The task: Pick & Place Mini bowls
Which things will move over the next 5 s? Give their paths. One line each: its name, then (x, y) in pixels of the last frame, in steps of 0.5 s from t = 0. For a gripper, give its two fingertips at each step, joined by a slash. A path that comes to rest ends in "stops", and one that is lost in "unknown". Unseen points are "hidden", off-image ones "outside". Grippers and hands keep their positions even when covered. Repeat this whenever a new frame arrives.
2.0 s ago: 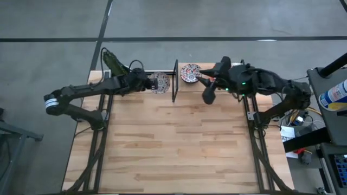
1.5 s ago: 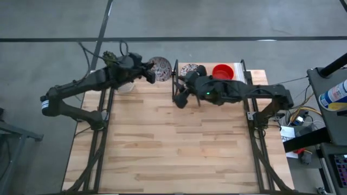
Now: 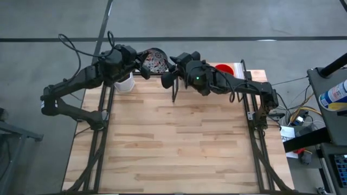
patterned mini bowl: (156, 61) (156, 61) (155, 62) (164, 58) (181, 53) (189, 65) (191, 72) stops
robot's left gripper: (145, 52)/(145, 52) (145, 52)/(145, 52) (144, 51)/(148, 54) (141, 46)/(145, 49) (133, 42)/(137, 45) (134, 44)/(138, 47) (134, 45)/(138, 47) (134, 45)/(138, 48) (134, 45)/(138, 48) (135, 48)/(139, 51) (142, 60)/(143, 60)
robot's right gripper: (166, 60)/(171, 57) (166, 59)/(167, 58) (167, 58)/(167, 58) (172, 52)/(172, 52) (191, 49)/(191, 49) (198, 61)/(198, 61) (200, 68)/(200, 68) (199, 70)/(199, 70) (195, 67)/(199, 66) (194, 64)/(197, 64) (179, 67)/(179, 67)

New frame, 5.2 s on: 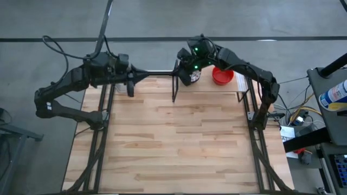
robot's left gripper: (147, 70)/(147, 70) (138, 72)/(138, 72) (133, 81)/(133, 81) (135, 89)/(135, 89) (130, 93)/(130, 93) (127, 94)/(127, 94) (125, 94)/(125, 95) (129, 97)/(129, 97) (134, 101)/(134, 101) stops
robot's right gripper: (171, 74)/(171, 74) (173, 83)/(173, 83) (192, 88)/(192, 88) (199, 101)/(199, 101) (208, 106)/(208, 106) (215, 108)/(215, 108) (220, 107)/(220, 107) (220, 110)/(220, 110) stops

